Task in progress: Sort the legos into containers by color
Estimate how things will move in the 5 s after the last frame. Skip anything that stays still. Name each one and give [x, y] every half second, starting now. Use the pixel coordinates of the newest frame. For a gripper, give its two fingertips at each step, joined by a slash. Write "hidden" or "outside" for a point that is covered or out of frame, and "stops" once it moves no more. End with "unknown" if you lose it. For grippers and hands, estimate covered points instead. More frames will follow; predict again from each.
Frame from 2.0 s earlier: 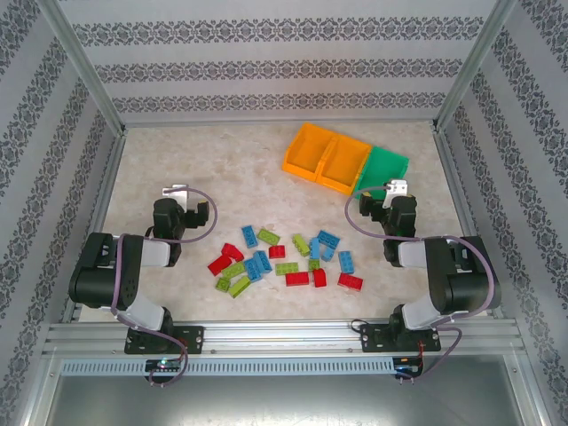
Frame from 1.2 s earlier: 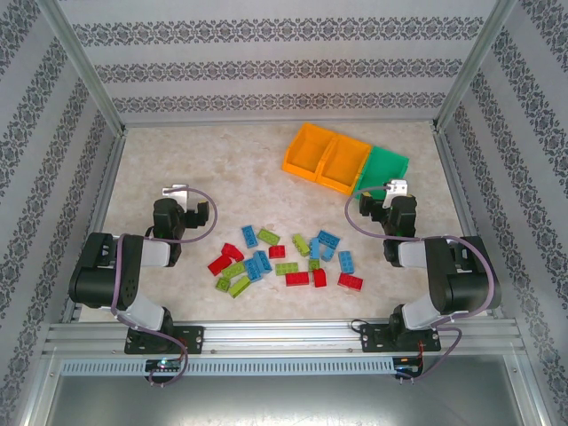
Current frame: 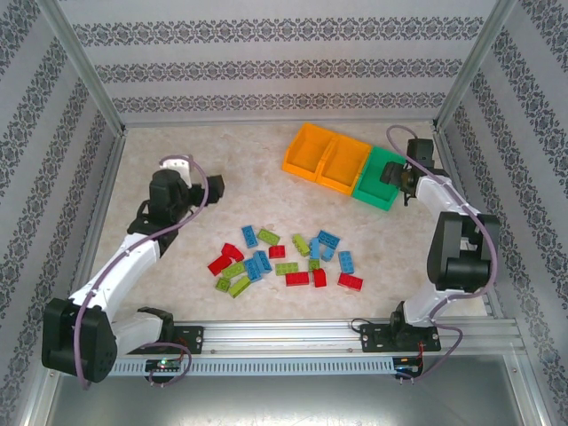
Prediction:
orange and green three-bin container: [344, 165] [335, 162] [292, 177] [283, 178] stops
long blue brick: [249, 236] [249, 236] [249, 236] [249, 236] [249, 236] [249, 236] [249, 236] [248, 237] [246, 230] [244, 211] [242, 192]
robot's left gripper: [186, 179]/[217, 177] [190, 206]/[220, 205] [192, 210]/[221, 209] [194, 220]/[223, 219] [219, 225]/[248, 226] [228, 233]/[257, 231] [233, 235]/[255, 232] [237, 236]/[254, 233] [242, 235]/[251, 234] [237, 214]/[246, 213] [230, 175]/[239, 174]
robot's right gripper: [390, 176]/[414, 185] [383, 187]/[389, 189] [348, 184]/[352, 184] [332, 182]/[352, 180] [353, 187]/[380, 188] [361, 187]/[390, 190] [364, 190]/[393, 193] [364, 190]/[393, 193] [364, 190]/[393, 193] [361, 194]/[390, 197] [352, 219]/[380, 224]

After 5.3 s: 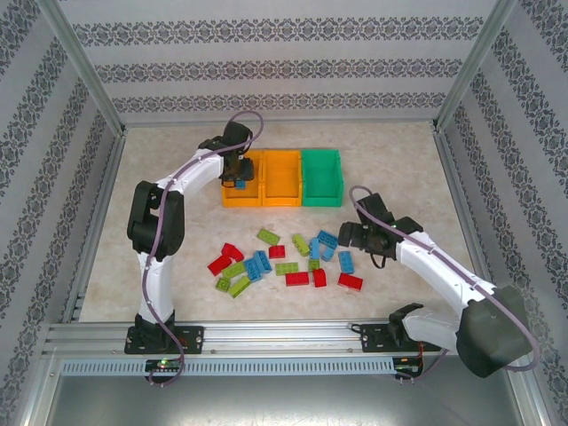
long red brick: [350, 281] [350, 281] [350, 281] [350, 281] [351, 273] [344, 226] [322, 181] [318, 191] stops
robot's left gripper: [234, 175]/[246, 175] [232, 180]/[260, 178] [233, 188]/[261, 187] [233, 188]/[261, 188] [228, 189]/[257, 190] [212, 199]/[242, 198] [196, 232]/[227, 229] [202, 243]/[232, 241] [220, 248]/[245, 253] [232, 251]/[248, 257] [237, 251]/[247, 255]
robot's right gripper: [347, 238]/[376, 245] [341, 269]/[371, 276] [339, 278]/[370, 285] [338, 278]/[365, 285] [345, 275]/[363, 280] [337, 217]/[354, 224] [316, 173]/[332, 179] [312, 172]/[333, 179] [310, 172]/[333, 179] [320, 178]/[343, 186] [327, 180]/[351, 188]

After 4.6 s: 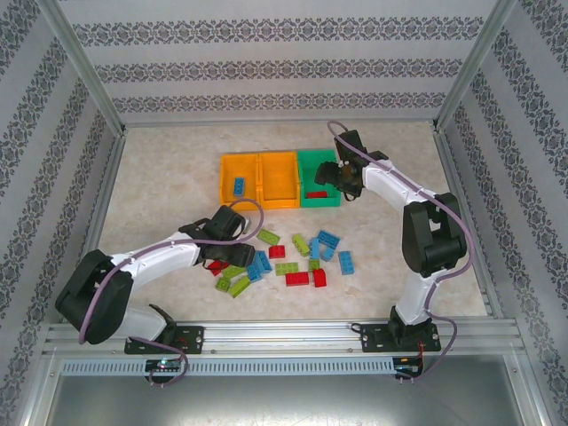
long lime green brick: [268, 236] [268, 236] [269, 236] [269, 236] [269, 236] [269, 236] [269, 236] [278, 230] [283, 227] stops
robot's left gripper: [233, 251]/[249, 257] [240, 249]/[249, 252] [250, 236]/[257, 239] [250, 233]/[259, 236] [243, 232]/[260, 237] [245, 240]/[261, 241] [247, 239]/[262, 241] [249, 238]/[261, 239] [248, 237]/[259, 239] [253, 233]/[259, 234] [297, 183]/[303, 184]
robot's right gripper: [322, 180]/[345, 188] [329, 180]/[352, 189] [331, 181]/[354, 190] [334, 180]/[357, 190] [334, 181]/[357, 191] [334, 181]/[357, 191] [335, 183]/[358, 193] [337, 182]/[360, 192] [338, 183]/[361, 193] [342, 184]/[364, 194] [350, 199]/[372, 210]

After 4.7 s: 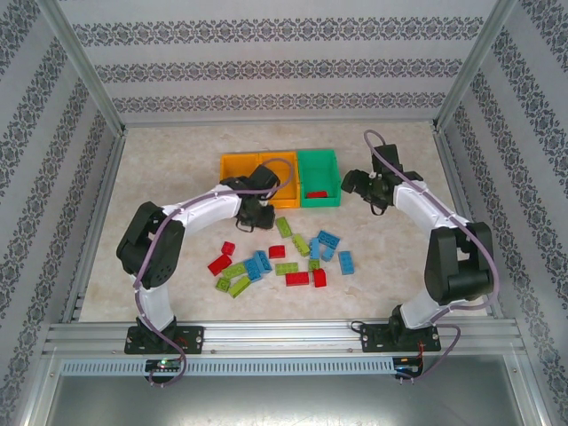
orange and green three-bin container: [280, 180] [275, 180] [271, 180] stops
long red brick: [316, 194] [312, 195] [308, 196] stops
rounded red brick: [319, 278] [319, 278] [319, 278] [319, 278] hidden hidden hidden hidden hidden [301, 180] [301, 181]
robot's left gripper: [261, 223]/[267, 224] [312, 179]/[317, 180] [312, 179]/[331, 179] [310, 176]/[336, 176] [280, 188]/[308, 188] [254, 204]/[283, 203] [236, 211]/[266, 211] [216, 225]/[247, 226] [208, 241]/[239, 243] [211, 248]/[238, 252] [221, 247]/[238, 250]
robot's right gripper: [348, 186]/[371, 197] [351, 204]/[373, 215] [343, 210]/[367, 220] [324, 242]/[349, 244] [313, 279]/[338, 276] [314, 279]/[330, 277] [319, 255]/[329, 255] [315, 188]/[324, 189] [302, 175]/[316, 176] [299, 178]/[321, 178] [316, 182]/[341, 184]

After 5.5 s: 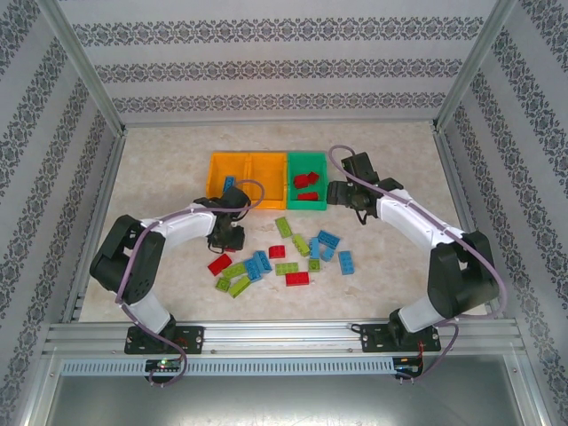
small red square brick: [231, 246] hidden hidden hidden hidden [307, 189] [307, 189] hidden hidden hidden hidden
long blue brick: [346, 262] [346, 262] [346, 262] hidden hidden hidden hidden hidden hidden [227, 181] [227, 181]
robot's left gripper: [227, 244]/[236, 245] [265, 194]/[273, 195] [294, 176]/[302, 175] [294, 175]/[317, 172] [283, 176]/[310, 174] [254, 187]/[282, 186] [207, 209]/[238, 206] [193, 240]/[224, 238] [195, 257]/[223, 254] [202, 263]/[229, 261] [204, 269]/[228, 267]
robot's right gripper: [335, 195]/[360, 198] [337, 216]/[363, 219] [334, 236]/[360, 240] [334, 258]/[359, 262] [338, 265]/[359, 268] [336, 262]/[345, 262] [284, 204]/[293, 203] [235, 172]/[243, 172] [228, 176]/[240, 178] [227, 176]/[243, 179] [236, 176]/[253, 180]

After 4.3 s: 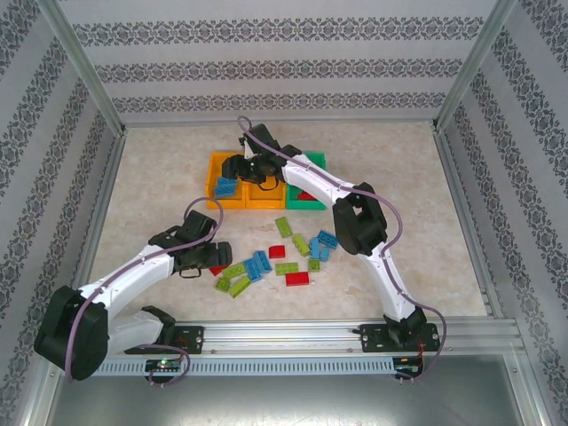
long red brick: [219, 264] [218, 265] [216, 265] [217, 261] hidden hidden [307, 177] [314, 181] stops
robot's left gripper: [198, 260]/[225, 256] [204, 265]/[230, 263] [204, 268]/[226, 267] [210, 265]/[220, 264] [235, 232]/[244, 231] [288, 188]/[296, 188] [302, 176]/[310, 176] [294, 177]/[321, 176] [255, 206]/[285, 209] [248, 243]/[275, 243] [259, 254]/[281, 254]
robot's right gripper: [226, 174]/[241, 177] [233, 179]/[250, 182] [244, 171]/[262, 174] [269, 181]/[287, 184] [327, 198]/[347, 204] [329, 233]/[350, 238] [321, 255]/[347, 258] [311, 264]/[342, 264] [324, 252]/[352, 258] [332, 248]/[360, 256] [332, 249]/[359, 257]

